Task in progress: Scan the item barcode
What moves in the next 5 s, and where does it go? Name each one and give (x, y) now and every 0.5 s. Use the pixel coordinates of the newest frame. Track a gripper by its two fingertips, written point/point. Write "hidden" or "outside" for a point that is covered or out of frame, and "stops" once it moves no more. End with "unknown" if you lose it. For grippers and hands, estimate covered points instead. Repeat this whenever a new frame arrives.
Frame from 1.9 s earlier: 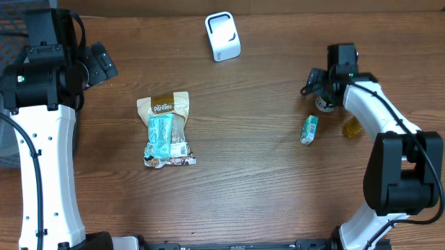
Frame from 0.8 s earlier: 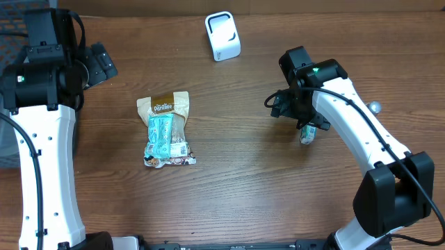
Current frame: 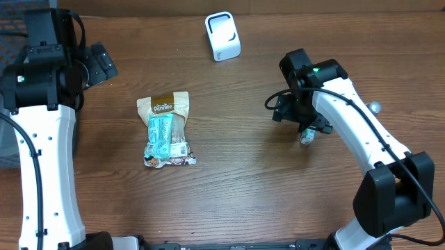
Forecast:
small teal tissue pack: (309, 130) (309, 130) (308, 130) (298, 133) (279, 134) (275, 135) (275, 135) (275, 135) (275, 135) (259, 136) (258, 136)
robot's right gripper: (283, 120)/(318, 129) (289, 127)/(321, 136) (297, 129)/(313, 133) (294, 134)/(300, 134) (270, 136)/(279, 136) (264, 124)/(286, 125) (300, 131)/(300, 131) (275, 133)/(276, 133) (289, 119)/(289, 119) (267, 138)/(268, 138) (259, 134)/(278, 135)

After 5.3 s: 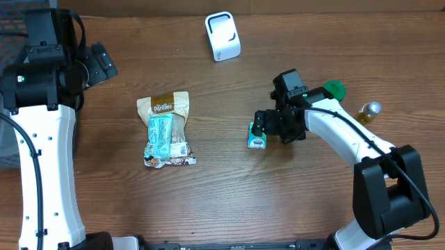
small teal tissue pack: (257, 135) (257, 135) (257, 135) (257, 135) (257, 135) (257, 135) (258, 136) (259, 137) (261, 138) (261, 141) (265, 147)
robot's right gripper: (254, 131)/(282, 134) (262, 131)/(276, 132) (263, 130)/(274, 131) (264, 134)/(270, 134) (261, 132)/(269, 133) (260, 130)/(268, 130) (262, 136)/(267, 137) (264, 137)/(270, 138) (269, 134)/(269, 134) (266, 138)/(266, 138) (273, 146)/(273, 146)

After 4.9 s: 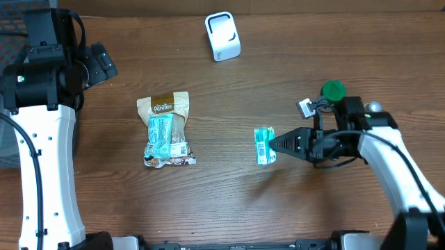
small teal tissue pack: (265, 146) (266, 150) (267, 151) (267, 151) (264, 134) (258, 72) (252, 22) hidden hidden hidden hidden
robot's right gripper: (271, 144)/(271, 144) (273, 148)/(273, 148) (273, 148)/(273, 148) (273, 148)/(273, 148) (271, 135)/(271, 135) (269, 63)/(269, 63) (243, 3)/(243, 3) (227, 4)/(227, 4) (227, 17)/(227, 17) (230, 21)/(230, 21) (260, 41)/(260, 41)

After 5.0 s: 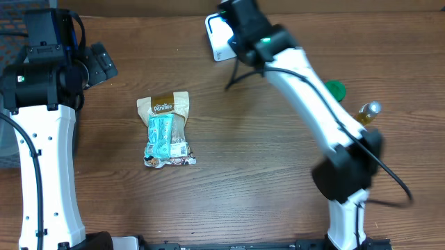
small teal tissue pack: hidden (286, 120) (293, 132) (300, 143) (304, 148) stops
robot's left gripper: (62, 83)/(102, 63) (62, 83)/(102, 63) (62, 83)/(102, 63) (62, 83)/(102, 63) (62, 83)/(102, 63) (62, 83)/(102, 63) (72, 86)/(109, 69) (102, 110)/(132, 100) (104, 105)/(132, 93) outside/(23, 3) (46, 111)/(66, 98)
robot's right gripper: (255, 37)/(255, 37) (293, 132)/(297, 131) (267, 112)/(300, 107) (254, 91)/(286, 88) stops

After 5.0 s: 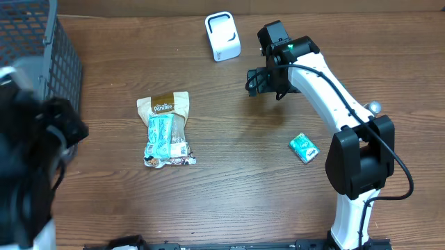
long light-teal wipes packet: (159, 136) (159, 136) (160, 137) (160, 138) (164, 137) (180, 129) (195, 121) (209, 116) (212, 125) (216, 133) (218, 137)
robot's left gripper: (58, 111)/(71, 103) (142, 127)/(146, 126) (161, 123)/(172, 122) (157, 126)/(178, 125) (165, 134)/(174, 134) (169, 126)/(169, 126) (185, 108)/(186, 108) (218, 110)/(218, 110) (218, 131)/(218, 131) (211, 130)/(229, 133) (182, 105)/(204, 104)

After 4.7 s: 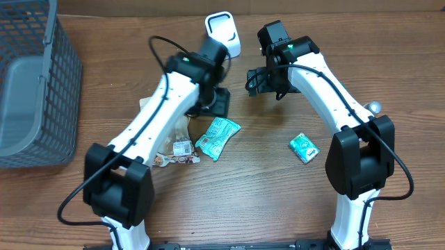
robot's left gripper: (203, 111)/(223, 113) (180, 105)/(205, 104) (193, 115)/(194, 115) (195, 142)/(196, 142) (210, 144)/(212, 143) (212, 157)/(212, 157) (210, 156)/(210, 156) (196, 137)/(197, 137) (199, 137)/(199, 137) (205, 144)/(205, 144) (205, 150)/(205, 150)
robot's right gripper: (254, 90)/(286, 88) (254, 90)/(286, 88) (253, 87)/(284, 85) (237, 95)/(243, 96) (228, 129)/(228, 129) (233, 131)/(233, 131) (233, 131)/(235, 131) (224, 112)/(224, 112) (220, 121)/(220, 121) stops

